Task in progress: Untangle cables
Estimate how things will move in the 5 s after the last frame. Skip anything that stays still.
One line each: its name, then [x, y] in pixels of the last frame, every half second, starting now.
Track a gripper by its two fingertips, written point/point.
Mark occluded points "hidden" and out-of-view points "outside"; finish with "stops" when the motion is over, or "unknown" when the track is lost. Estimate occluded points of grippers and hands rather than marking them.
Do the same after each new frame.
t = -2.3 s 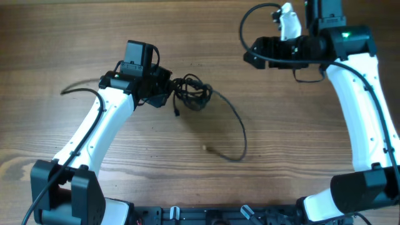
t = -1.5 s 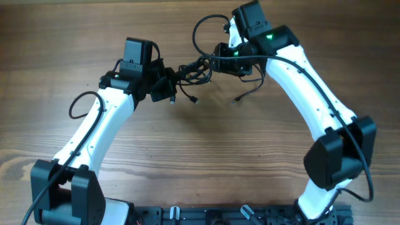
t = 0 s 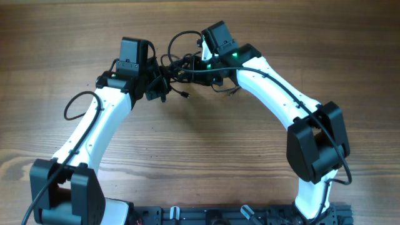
tangled black cables: [186, 72] [194, 101] [200, 111] [201, 102] [198, 111] [194, 118] [192, 117] [190, 118] [185, 121] [182, 127] [184, 127]
robot's left gripper: [170, 76]/[169, 76] [162, 92]/[162, 91] [157, 100]/[157, 100] [166, 89]/[166, 89] [169, 90]/[169, 90] [153, 99]/[176, 81] [158, 91]/[181, 95] [168, 101]/[175, 110] [163, 112]/[166, 116] [160, 123]/[166, 130] [179, 133]/[179, 133]
robot's right gripper: [188, 79]/[188, 79] [207, 107]/[207, 107] [195, 82]/[195, 82] [222, 79]/[230, 80] [214, 82]/[233, 84] [220, 77]/[240, 80] stops

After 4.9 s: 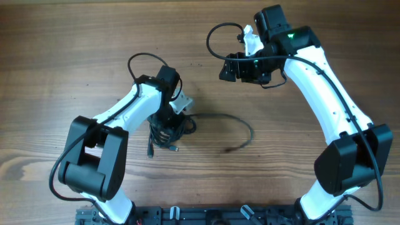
tangled black cables: [181, 130] [194, 114] [178, 99] [165, 90] [166, 90] [166, 91] [170, 83] [171, 72] [179, 70] [194, 72] [184, 72]
robot's left gripper: [176, 133]/[176, 133] [191, 99]/[191, 99] [154, 57]/[154, 57] [151, 88]/[174, 90] [163, 102]/[179, 109] [159, 96]/[176, 103] [174, 105]/[174, 105] [171, 61]/[171, 61] [172, 65]/[172, 65] [197, 61]/[197, 60] [171, 54]/[171, 53]
robot's right gripper: [220, 77]/[241, 79] [220, 76]/[241, 78] [220, 73]/[240, 75] [221, 73]/[242, 75] [221, 73]/[242, 75] [220, 73]/[243, 75] [221, 73]/[242, 74] [204, 57]/[220, 49] [218, 53]/[240, 52] [216, 56]/[236, 50] [203, 58]/[216, 50]

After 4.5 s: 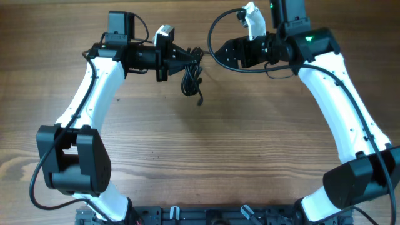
tangled black cables: [194, 72] [184, 72] [173, 71] [173, 70] [190, 68] [206, 64] [211, 67] [206, 74] [199, 76] [195, 76] [198, 72]
robot's left gripper: [197, 61]/[197, 60] [171, 54]/[171, 53] [167, 52]/[167, 52] [167, 52]/[167, 51] [158, 57]/[158, 57] [134, 72]/[147, 62] [158, 69]/[172, 63] [167, 68]/[178, 64] [168, 61]/[176, 60] [168, 64]/[169, 64] [163, 48]/[163, 48]
robot's right gripper: [216, 56]/[236, 50] [203, 58]/[216, 50] [179, 62]/[187, 56] [166, 69]/[167, 68] [214, 57]/[215, 57] [223, 54]/[224, 54] [224, 60]/[225, 60] [217, 65]/[218, 65] [212, 66]/[213, 65] [208, 62]/[209, 61] [211, 59]/[212, 58]

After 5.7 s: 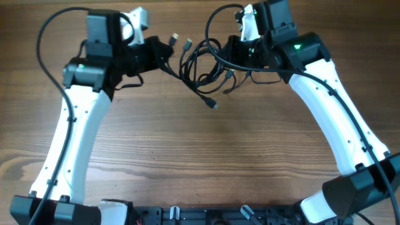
tangled black cables: [202, 67] [209, 70] [215, 73] [221, 76] [222, 76] [222, 74] [219, 64] [210, 64] [202, 65] [202, 60] [200, 55]
robot's left gripper: [172, 51]/[172, 51] [190, 60]/[190, 60] [161, 58]/[188, 52] [186, 66]/[205, 73] [205, 77]/[214, 82] [212, 80]/[218, 83] [217, 77]/[217, 77] [203, 70]/[203, 70] [183, 65]/[183, 65] [195, 53]/[195, 53] [201, 52]/[201, 52]
robot's right gripper: [217, 57]/[218, 57] [218, 57]/[219, 57] [220, 56]/[221, 57] [223, 57]/[224, 58] [224, 58]/[225, 58] [223, 58]/[224, 58] [218, 58]/[219, 58] [232, 59]/[233, 59] [229, 50]/[239, 51] [205, 55]/[212, 56] [205, 57]/[209, 59]

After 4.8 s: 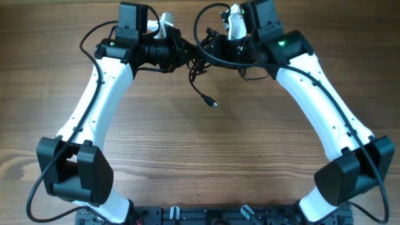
tangled black cables: [202, 58] [196, 52] [190, 47] [187, 49] [201, 54] [221, 55] [221, 59] [220, 59] [212, 58] [204, 55] [205, 54]
robot's left gripper: [201, 52]/[201, 52] [201, 50]/[201, 50] [199, 47]/[199, 46] [197, 44]/[197, 44] [188, 63]/[188, 63] [163, 67]/[180, 56] [196, 48]/[209, 47] [217, 63]/[225, 64] [214, 56]/[215, 56] [201, 64]/[201, 64] [203, 56]/[203, 55]
robot's right gripper: [201, 56]/[207, 58] [201, 53]/[210, 56] [193, 42]/[202, 44] [188, 41]/[189, 41] [212, 54]/[213, 54] [225, 37]/[226, 37] [225, 44]/[226, 44] [225, 45]/[225, 45] [229, 29]/[230, 29] [260, 20]/[264, 23] [208, 49]/[221, 49]

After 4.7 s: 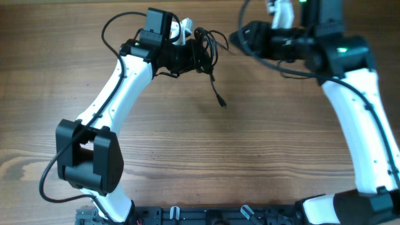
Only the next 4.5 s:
tangled black cables: [208, 53] [203, 54] [202, 55] [207, 58] [203, 60] [193, 63] [198, 61] [197, 59] [203, 59] [208, 61]
robot's left gripper: [208, 60]/[209, 60] [204, 56]/[204, 56] [203, 56]/[204, 56] [201, 65]/[202, 64] [192, 67]/[192, 67] [193, 65]/[194, 65] [202, 62]/[202, 62] [198, 64]/[199, 64] [196, 66]/[196, 66] [209, 67]/[209, 67]
robot's right gripper: [228, 40]/[243, 43] [198, 53]/[214, 50] [203, 50]/[203, 50] [232, 31]/[233, 31] [243, 28]/[254, 30] [199, 55]/[206, 55] [195, 57]/[204, 57] [207, 49]/[207, 49] [249, 29]/[249, 29] [240, 35]/[260, 39]

